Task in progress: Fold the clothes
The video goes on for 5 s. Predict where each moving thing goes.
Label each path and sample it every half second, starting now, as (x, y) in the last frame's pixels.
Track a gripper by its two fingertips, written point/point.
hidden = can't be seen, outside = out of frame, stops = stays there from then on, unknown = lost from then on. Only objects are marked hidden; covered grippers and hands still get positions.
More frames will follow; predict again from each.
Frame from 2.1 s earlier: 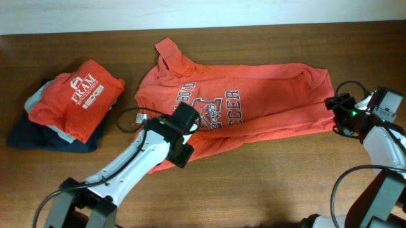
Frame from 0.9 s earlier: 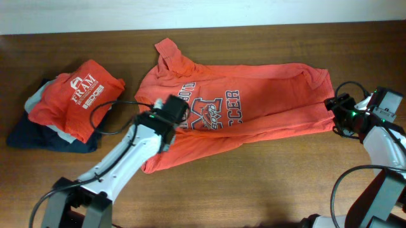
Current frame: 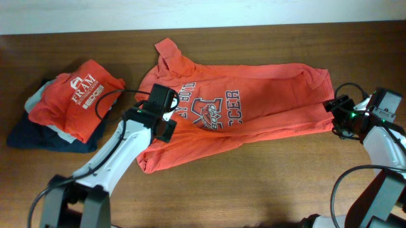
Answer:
robot's left gripper: (149, 122)/(166, 128) (160, 130)/(161, 131) (146, 117)/(148, 118) (134, 123)/(151, 128) (150, 132)/(166, 136) (154, 133)/(170, 137) (152, 139)/(169, 143) (152, 153)/(169, 156) (145, 159)/(156, 161) (148, 158)/(148, 158) (147, 157)/(147, 157)
robot's right gripper: (324, 103)/(333, 120) (323, 103)/(332, 121) (323, 104)/(332, 121) (323, 119)/(335, 137) (328, 116)/(335, 125) (319, 116)/(323, 121) (322, 118)/(328, 128) (331, 121)/(335, 134) (329, 123)/(333, 136) (327, 125)/(334, 139) (334, 123)/(340, 132)

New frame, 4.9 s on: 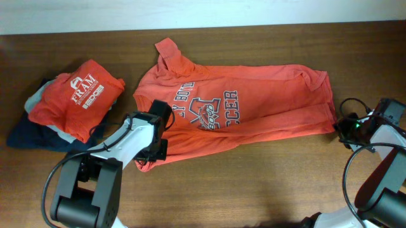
red soccer t-shirt: (221, 108) (222, 110) (222, 116) (220, 120) (215, 125) stops
robot's left gripper: (147, 157)/(147, 157) (146, 157)/(146, 157) (139, 162)/(139, 162) (128, 165)/(128, 165) (109, 164)/(128, 165) (106, 164)/(128, 165) stops
robot's right gripper: (334, 124)/(340, 133) (331, 126)/(332, 128) (348, 142)/(348, 142) (356, 139)/(360, 148) (327, 131)/(337, 144) (306, 134)/(318, 145) (295, 139)/(308, 149) (295, 146)/(306, 154) (299, 149)/(299, 150) (299, 152)/(299, 152) (297, 153)/(298, 153)

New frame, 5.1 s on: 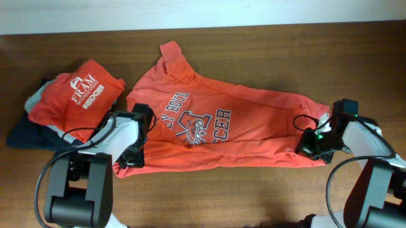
red soccer t-shirt: (215, 125) (214, 124) (215, 124) (216, 125) (216, 125) (216, 125) (221, 126) (229, 129) stops
robot's left gripper: (105, 164)/(128, 165) (105, 164)/(128, 165) (105, 164)/(128, 165) (105, 164)/(128, 165) (105, 164)/(128, 165) (105, 164)/(128, 165) (105, 163)/(128, 164) (114, 153)/(137, 152) (106, 117)/(133, 117) (133, 87)/(162, 90) (169, 65)/(190, 67)
robot's right gripper: (297, 152)/(297, 152) (304, 140)/(304, 140) (305, 146)/(305, 146) (307, 121)/(308, 122) (301, 131)/(313, 139) (305, 151)/(319, 161) (312, 163)/(313, 163) (329, 173)/(331, 176) (330, 171)/(342, 187) (330, 153)/(343, 170) (324, 119)/(336, 135)

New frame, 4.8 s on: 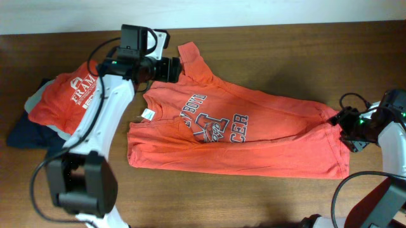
red soccer t-shirt: (231, 129) (231, 129) (231, 129) (231, 129) (231, 129) (231, 129) (231, 129) (232, 130) (235, 132) stops
robot's left gripper: (155, 63)/(180, 67) (181, 74)/(199, 73) (192, 68)/(195, 68) (194, 65)/(194, 65) (183, 67)/(193, 67) (192, 73)/(194, 73) (192, 71)/(192, 71) (188, 75)/(188, 75) (189, 92)/(189, 92) (192, 107)/(192, 107) (168, 93)/(183, 96)
robot's right gripper: (328, 121)/(340, 138) (323, 119)/(335, 135) (323, 119)/(335, 135) (326, 114)/(339, 130) (327, 113)/(339, 129) (326, 114)/(339, 129) (326, 114)/(339, 129) (328, 115)/(342, 130) (318, 118)/(331, 133) stops

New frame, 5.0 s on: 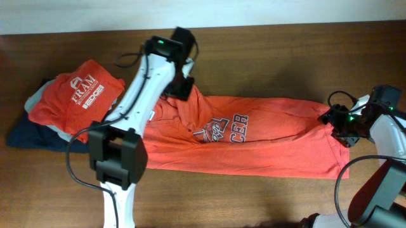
robot's left gripper: (168, 93)/(183, 96) (161, 88)/(175, 90) (171, 96)/(171, 96) (160, 98)/(160, 98) (155, 102)/(156, 102) stops
robot's right gripper: (318, 118)/(331, 133) (317, 119)/(331, 134) (317, 120)/(331, 134) (317, 120)/(331, 134) (319, 116)/(332, 131) (315, 110)/(331, 125) (312, 105)/(325, 116) (306, 102)/(318, 114) (301, 110)/(313, 123) (302, 108)/(315, 121) (305, 111)/(317, 123)

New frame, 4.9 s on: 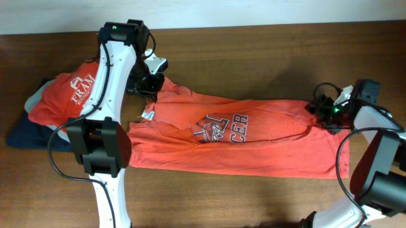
robot's right gripper: (305, 108)/(318, 121) (295, 115)/(307, 128) (305, 117)/(311, 122) (318, 117)/(318, 117) (324, 115)/(326, 116) (316, 116)/(331, 123) (305, 131)/(321, 143) (316, 117)/(327, 129) (315, 119)/(325, 132) (316, 116)/(323, 130) (318, 119)/(323, 127)

